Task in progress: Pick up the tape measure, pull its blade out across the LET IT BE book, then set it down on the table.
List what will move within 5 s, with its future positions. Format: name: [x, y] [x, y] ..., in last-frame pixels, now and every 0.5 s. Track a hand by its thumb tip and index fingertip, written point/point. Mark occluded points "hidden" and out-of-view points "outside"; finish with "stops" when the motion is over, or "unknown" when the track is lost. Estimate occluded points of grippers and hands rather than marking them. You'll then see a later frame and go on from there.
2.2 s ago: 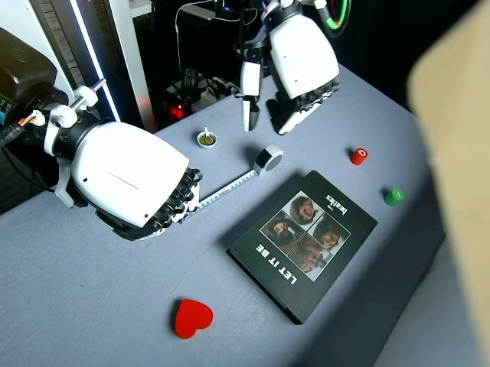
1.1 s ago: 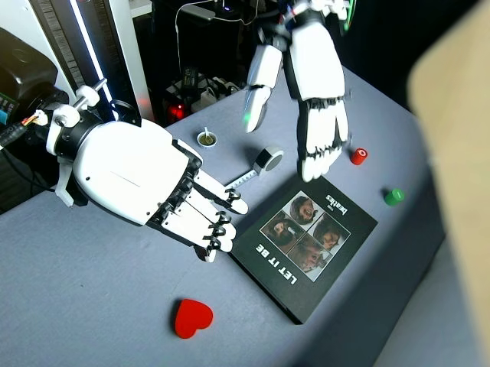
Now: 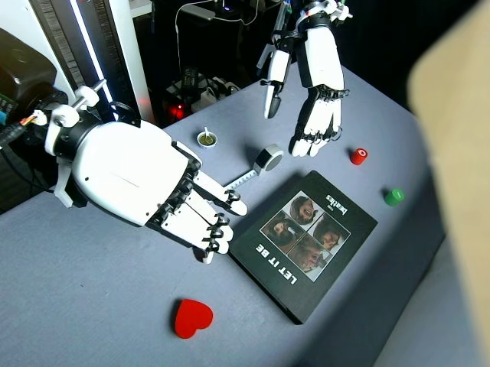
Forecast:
silver tape measure: [268, 160] [268, 160] [268, 160] [268, 160] [266, 160] [265, 160] [257, 154] [282, 150] [316, 147] [351, 145] [355, 149]
left robot hand: [198, 183]/[243, 212] [198, 183]/[243, 212] [198, 183]/[243, 212] [197, 183]/[242, 212] [197, 182]/[242, 209] [198, 182]/[242, 209] [198, 181]/[243, 207] [234, 171]/[276, 192] [280, 178]/[318, 202] [325, 191]/[360, 218] [317, 203]/[338, 218]
right robot hand: [268, 117]/[294, 154] [264, 124]/[287, 157] [263, 135]/[288, 164] [261, 138]/[284, 167] [257, 146]/[280, 174] [258, 150]/[277, 176] [249, 148]/[264, 169] [271, 143]/[287, 165] [304, 141]/[321, 165] [338, 140]/[355, 165] [341, 144]/[361, 166]

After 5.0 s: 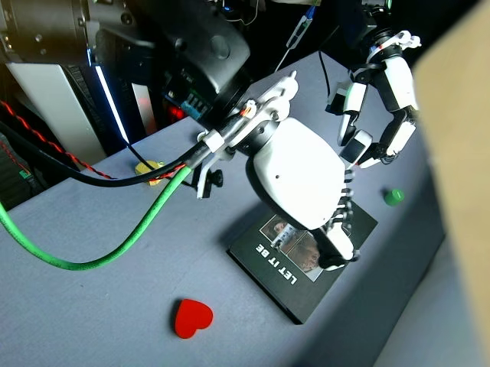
left robot hand: [317, 203]/[338, 218] [312, 204]/[333, 217] [313, 207]/[335, 220] [312, 215]/[335, 227] [309, 218]/[333, 229] [309, 218]/[331, 228] [307, 220]/[319, 227] [305, 223]/[311, 229] [300, 233]/[306, 238] [294, 245]/[300, 251] [293, 251]/[299, 256]

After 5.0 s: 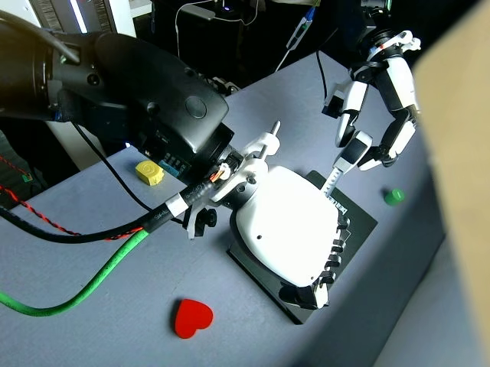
left robot hand: [293, 251]/[299, 256] [292, 259]/[298, 264] [290, 269]/[296, 274] [287, 281]/[293, 286] [283, 292]/[289, 297] [276, 313]/[283, 319] [274, 324]/[281, 329] [281, 315]/[303, 340] [292, 298]/[340, 355] [301, 279]/[367, 359] [297, 253]/[357, 320]

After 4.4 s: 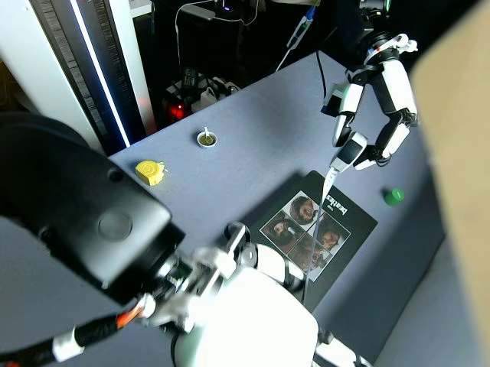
silver tape measure: [348, 152] [349, 154] [349, 156] [350, 158] [350, 161] [351, 164] [349, 165] [347, 165] [336, 148] [314, 140] [305, 143]
left robot hand: [302, 284]/[369, 365] [298, 258]/[359, 328] [293, 232]/[350, 289] [289, 206]/[340, 249] [288, 205]/[338, 246] [286, 203]/[336, 244] [285, 203]/[334, 244] [284, 204]/[333, 245] [283, 204]/[332, 244] [280, 202]/[330, 241] [279, 200]/[330, 238]
right robot hand: [336, 145]/[356, 168] [338, 147]/[356, 169] [340, 149]/[356, 170] [342, 151]/[356, 171] [342, 154]/[356, 175] [342, 158]/[356, 178] [340, 159]/[354, 179] [338, 158]/[352, 178] [326, 140]/[341, 162] [305, 133]/[319, 154] [298, 136]/[311, 156]

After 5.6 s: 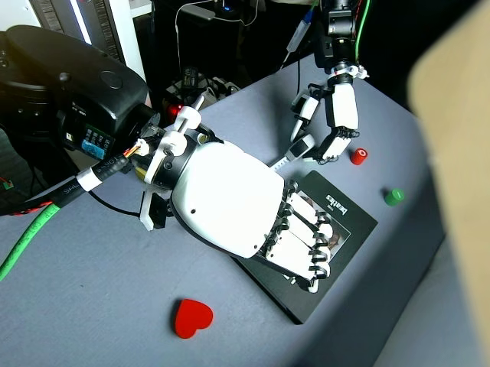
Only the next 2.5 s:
silver tape measure: [299, 148] [301, 157] [306, 162] stops
left robot hand: [278, 198]/[329, 235] [277, 195]/[329, 232] [276, 193]/[327, 230] [266, 198]/[291, 220] [260, 202]/[272, 215] [257, 202]/[267, 214]
right robot hand: [292, 141]/[305, 160] [296, 136]/[325, 169] [312, 127]/[359, 167] [330, 141]/[365, 171] [339, 145]/[373, 155] [311, 152]/[339, 158]

